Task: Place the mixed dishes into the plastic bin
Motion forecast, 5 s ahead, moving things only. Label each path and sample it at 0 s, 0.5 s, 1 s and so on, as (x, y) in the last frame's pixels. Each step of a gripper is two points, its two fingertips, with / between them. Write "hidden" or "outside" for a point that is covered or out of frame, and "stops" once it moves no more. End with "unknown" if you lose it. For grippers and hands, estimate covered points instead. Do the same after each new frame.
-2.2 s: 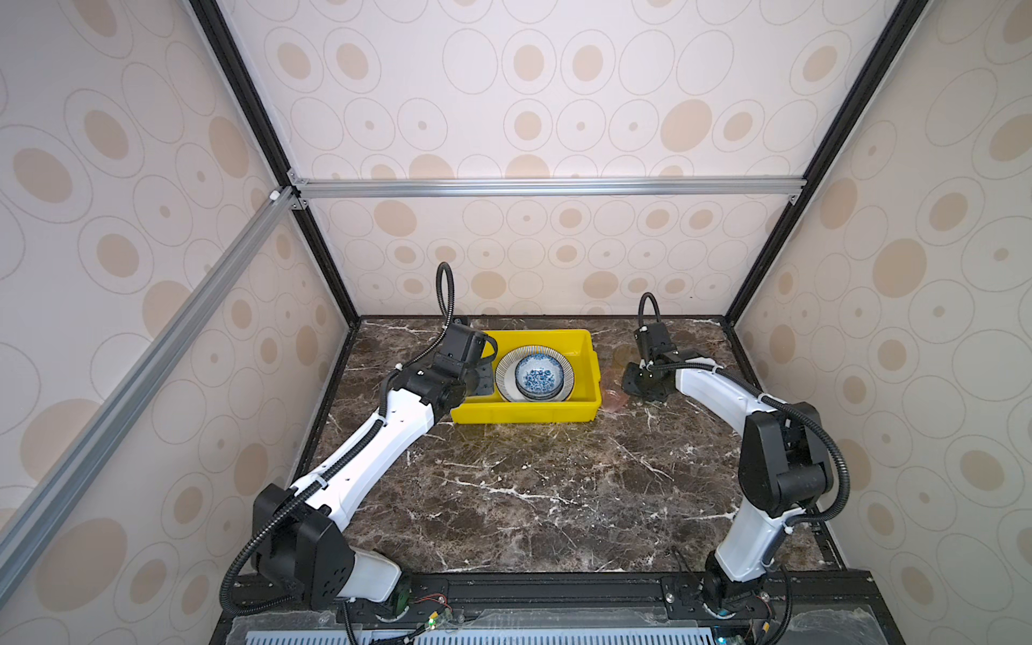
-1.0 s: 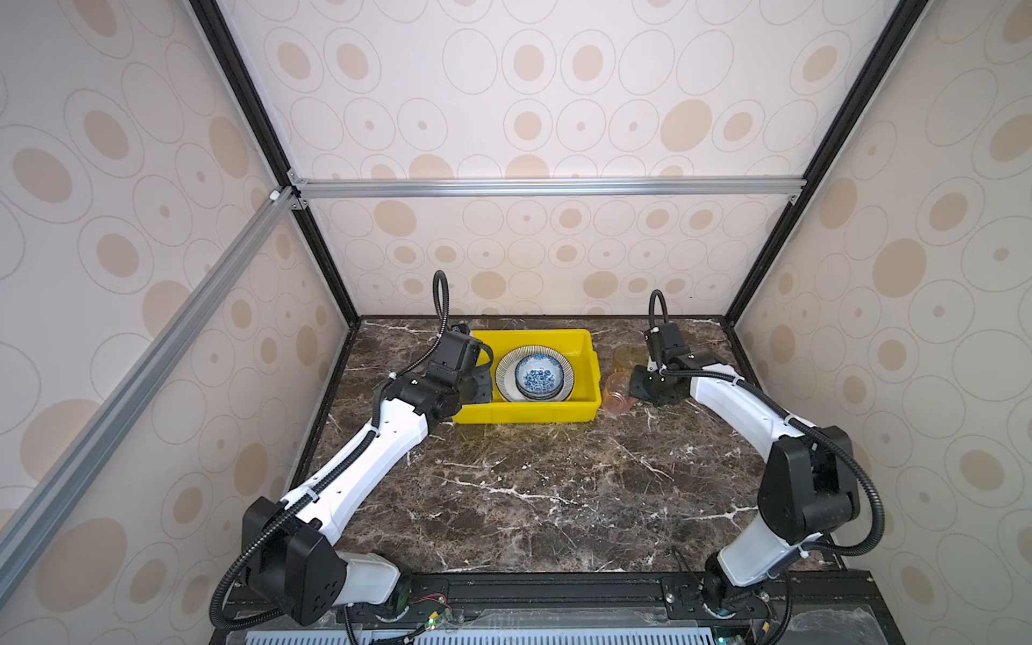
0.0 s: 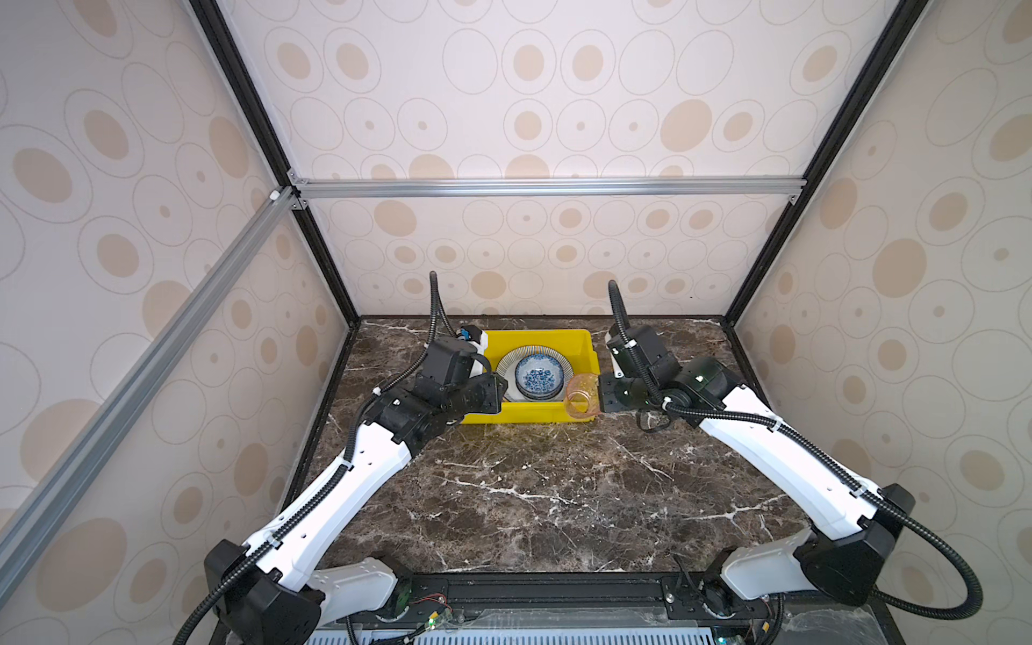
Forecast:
pink translucent cup: (582, 395) (539, 397) (516, 392) (513, 393) (510, 393) (506, 387) (495, 377) (482, 373) (477, 378) (470, 382) (470, 383)
robot's left gripper: (494, 385)/(507, 385) (494, 390)/(509, 390) (496, 393)/(510, 393) (495, 395)/(499, 395) (489, 399)/(491, 399) (485, 391)/(486, 391) (473, 372)/(475, 372) (461, 370)/(462, 370) (458, 377)/(459, 377) (450, 382)/(451, 382) (448, 384)/(449, 383)
robot's right gripper: (605, 387)/(606, 387) (559, 387)/(559, 387) (534, 382)/(534, 382) (529, 385)/(529, 385) (518, 388)/(523, 386) (523, 389)/(541, 383) (577, 380)/(598, 377) (620, 381)/(641, 383) stops

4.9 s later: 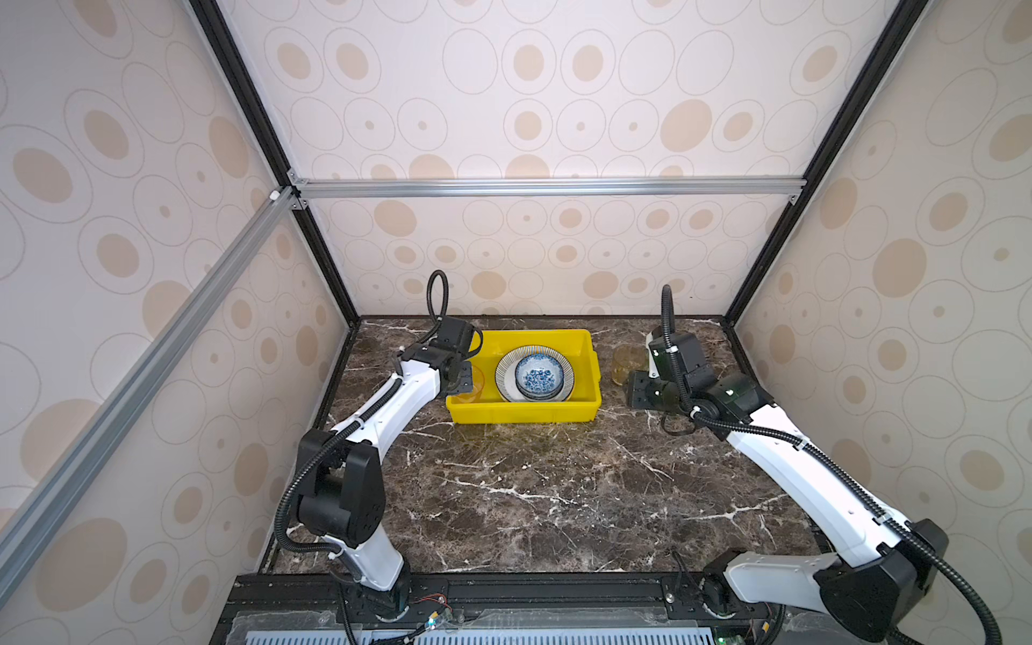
robot's left gripper: (447, 383)/(449, 383) (448, 384)/(449, 384) (457, 388)/(458, 388) (458, 394)/(459, 394) (456, 394)/(462, 394) (456, 391)/(464, 391) (455, 384)/(465, 384) (453, 373)/(464, 372) (449, 365)/(462, 365) stops
robot's right gripper: (625, 383)/(646, 386) (627, 382)/(648, 385) (627, 386)/(648, 388) (629, 390)/(650, 392) (630, 389)/(651, 392) (631, 389)/(652, 392) (634, 387)/(656, 391) (646, 383)/(669, 388) (666, 376)/(687, 385) (677, 382)/(694, 392) (673, 378)/(688, 387)

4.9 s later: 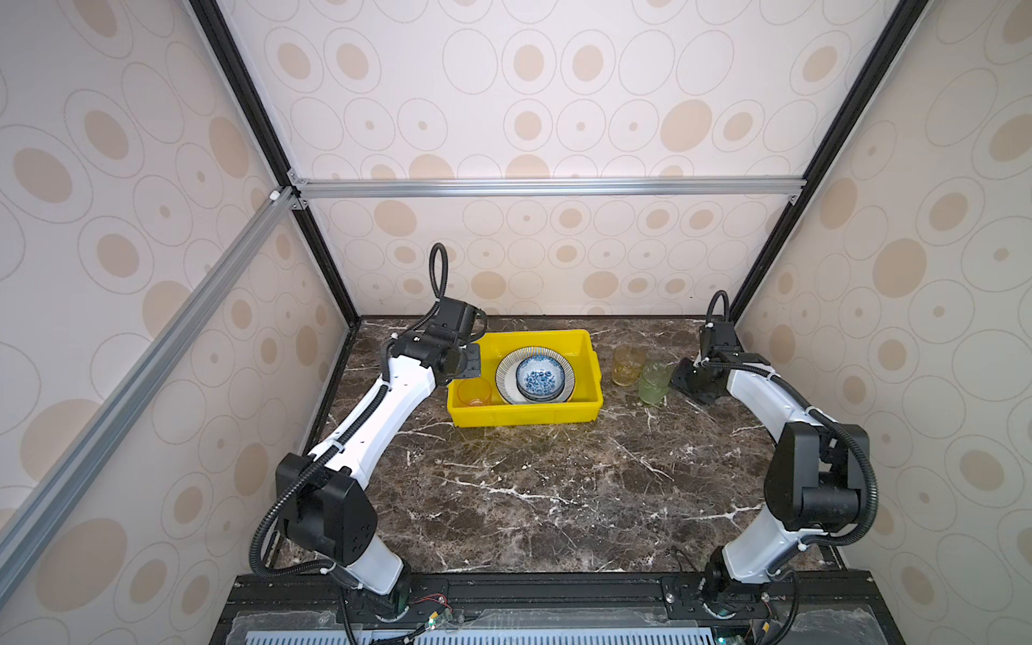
green translucent cup: (653, 384) (653, 384) (651, 383) (650, 383) (645, 386) (629, 390) (601, 391) (565, 385) (548, 381) stops
robot's left gripper: (455, 364)/(468, 363) (457, 365)/(469, 365) (457, 366)/(469, 366) (456, 366)/(468, 366) (460, 371)/(472, 371) (471, 376)/(483, 376) (491, 378)/(503, 379) (511, 379)/(523, 380) (521, 385)/(533, 387) (526, 382)/(537, 383) (526, 387)/(528, 387)
robot's right gripper: (673, 380)/(688, 389) (671, 380)/(681, 386) (674, 379)/(677, 381) (674, 384)/(674, 384) (671, 385)/(671, 385) (658, 389)/(658, 389) (625, 385)/(626, 385) (580, 380)/(581, 380) (566, 379)/(566, 379) stops

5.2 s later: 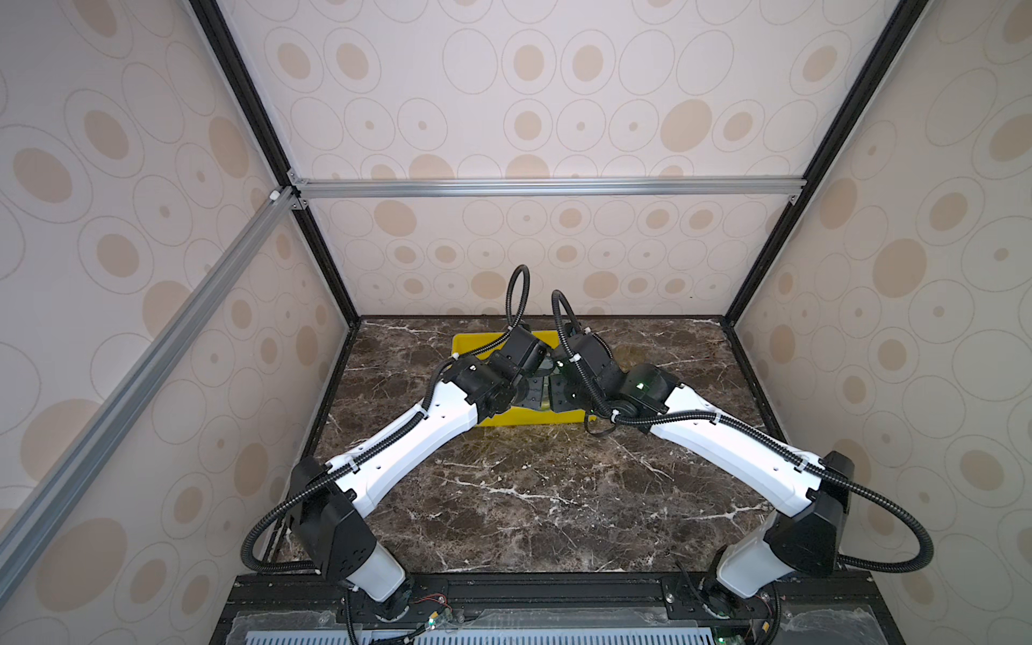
green translucent cup: (543, 382) (540, 379) (540, 375) (540, 371) (529, 368) (503, 363) (485, 364) (475, 369) (470, 373) stops
robot's left gripper: (524, 386)/(526, 386) (523, 378)/(525, 379) (520, 375)/(523, 375) (518, 364)/(520, 364) (514, 363)/(516, 364) (482, 359)/(484, 359) (463, 364)/(465, 364) (455, 370)/(457, 370) (451, 375)/(453, 375) stops
robot's right gripper: (558, 381)/(558, 381) (549, 378)/(562, 377) (558, 372)/(579, 370) (578, 372)/(603, 370) (597, 376)/(622, 374) (611, 379)/(635, 380) (620, 379)/(644, 382) stops

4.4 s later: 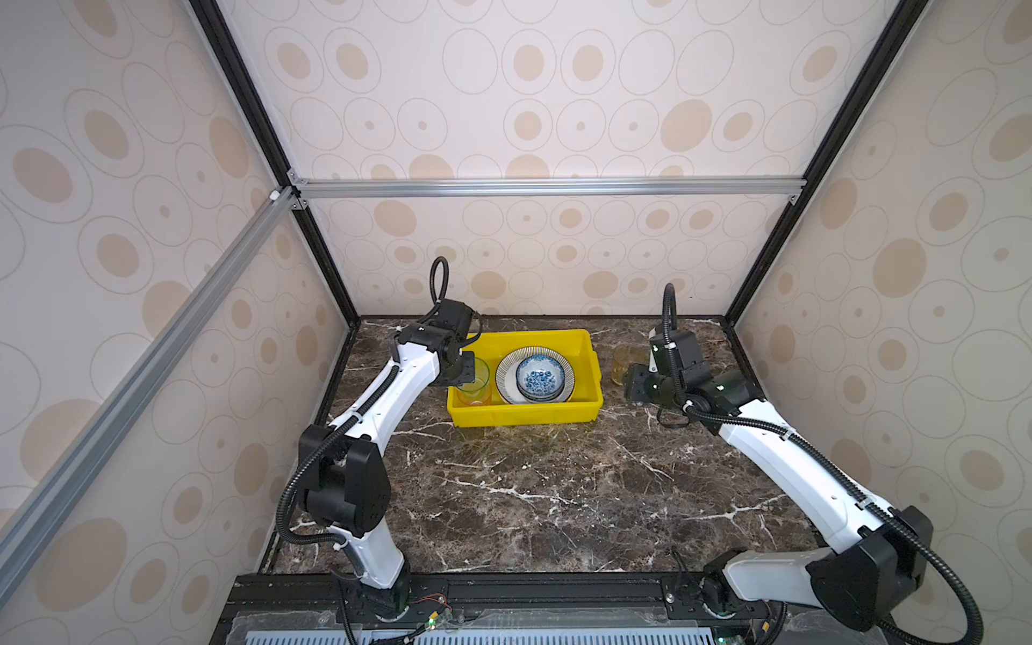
robot's right gripper: (625, 375)/(648, 380) (626, 379)/(649, 384) (627, 382)/(650, 387) (628, 382)/(651, 387) (629, 381)/(651, 386) (632, 380)/(654, 386) (632, 382)/(655, 387) (632, 383)/(655, 389) (632, 383)/(655, 389) (635, 382)/(659, 387) (647, 373)/(670, 380)

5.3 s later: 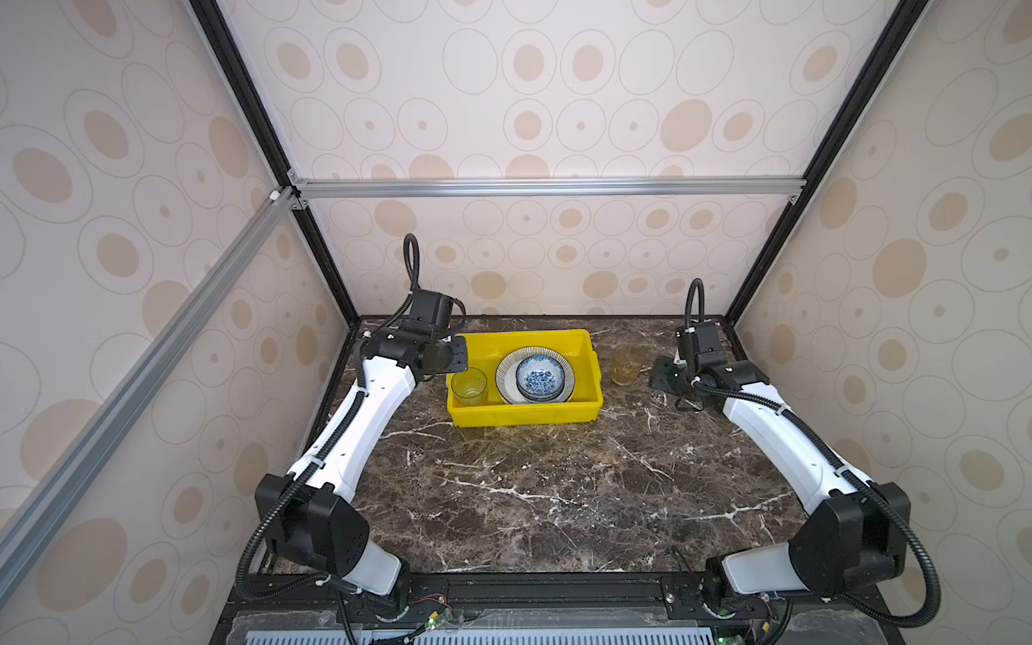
amber translucent cup: (624, 369) (624, 369) (624, 369) (624, 369) (624, 369) (624, 369) (623, 368) (627, 366) (632, 368) (633, 380) (631, 391)
robot's left gripper: (444, 358)/(458, 357) (445, 356)/(459, 355) (447, 357)/(461, 356) (448, 351)/(462, 350) (450, 352)/(463, 351) (451, 348)/(465, 347) (451, 348)/(465, 347) (457, 346)/(471, 346) (466, 355)/(481, 356) (461, 365)/(476, 365) (464, 371)/(480, 371)
robot's right gripper: (653, 371)/(676, 379) (653, 364)/(675, 373) (648, 355)/(668, 364) (640, 350)/(658, 358) (640, 351)/(652, 356) (641, 352)/(650, 355) (644, 359)/(646, 359) (648, 361)/(649, 362) (654, 365)/(655, 366) (655, 377)/(656, 378) (651, 392)/(653, 392)

